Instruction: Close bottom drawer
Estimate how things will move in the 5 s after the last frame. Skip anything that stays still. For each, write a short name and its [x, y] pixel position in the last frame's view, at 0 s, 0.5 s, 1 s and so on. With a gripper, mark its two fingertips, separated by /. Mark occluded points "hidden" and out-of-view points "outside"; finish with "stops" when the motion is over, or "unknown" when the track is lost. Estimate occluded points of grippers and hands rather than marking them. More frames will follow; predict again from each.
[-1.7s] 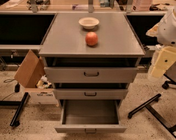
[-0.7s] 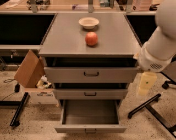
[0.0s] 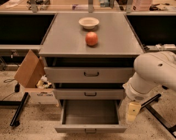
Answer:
robot gripper with yellow fingers: [123, 86]/[129, 122] [120, 91]/[126, 127] [113, 98]/[119, 132] [104, 106]/[110, 138] [99, 111]/[104, 139] [99, 113]/[105, 139] [106, 111]/[113, 139] [111, 111]/[119, 139] [109, 117]/[117, 139] [109, 125]/[114, 139] [111, 131]/[112, 136]

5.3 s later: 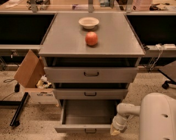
grey drawer with black handle: [90, 116] [90, 116] [90, 116] [90, 116] [90, 116] [90, 116] [90, 115] [90, 113] [90, 111] stops
robot gripper with yellow fingers: [111, 133]/[112, 134] [110, 135]/[110, 137] [109, 136]/[109, 138] [107, 135]/[108, 137] [106, 134]/[107, 136] [106, 133]/[107, 138] [105, 132]/[108, 139] [105, 126]/[110, 139] [103, 122]/[106, 137] [103, 124]/[104, 129] [103, 124]/[103, 125]

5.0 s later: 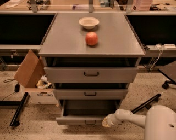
grey drawer with black handle: [90, 110] [90, 110] [90, 110] [90, 110] [90, 109] [90, 106] [90, 104] [90, 103] stops
robot gripper with yellow fingers: [103, 124]/[103, 125] [103, 123]/[103, 125] [103, 123]/[103, 124] [103, 123]/[103, 125] [103, 119]/[105, 129] [102, 115]/[105, 133] [101, 112]/[103, 131] [101, 111]/[102, 125] [101, 113]/[101, 114] [101, 112]/[101, 113] [101, 111]/[101, 112]

